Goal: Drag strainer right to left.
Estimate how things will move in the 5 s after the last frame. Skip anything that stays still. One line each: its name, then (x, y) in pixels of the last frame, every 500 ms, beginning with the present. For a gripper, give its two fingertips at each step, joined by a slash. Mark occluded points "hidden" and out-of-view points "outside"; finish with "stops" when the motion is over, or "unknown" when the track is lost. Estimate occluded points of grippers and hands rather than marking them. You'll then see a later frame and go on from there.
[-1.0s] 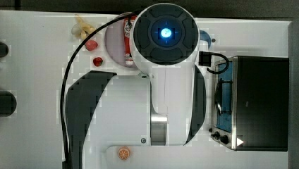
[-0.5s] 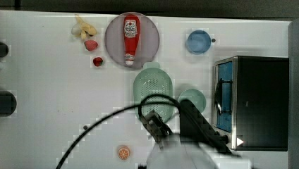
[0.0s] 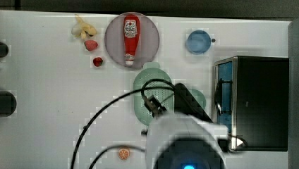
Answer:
green oval strainer: (153, 96) (153, 96) (153, 96) (153, 97) (153, 98) (146, 99) (127, 101) (110, 101) (92, 96) (82, 98) (73, 101)
gripper: (176, 133)/(156, 107) (166, 126)/(155, 105) (160, 111)/(155, 90) (152, 119)/(149, 101) (150, 114)/(148, 95) (136, 116)/(135, 97) (111, 117)/(111, 99) (98, 114)/(97, 95) (89, 112)/(89, 94) (75, 112)/(76, 93) (57, 112)/(57, 93)

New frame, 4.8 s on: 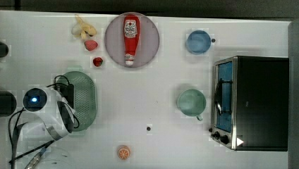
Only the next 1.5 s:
green oval strainer: (76, 101) (68, 100) (64, 100) hidden
gripper: (63, 113)/(63, 94) (53, 112)/(54, 94) (59, 113)/(57, 94) (76, 102)/(67, 80)

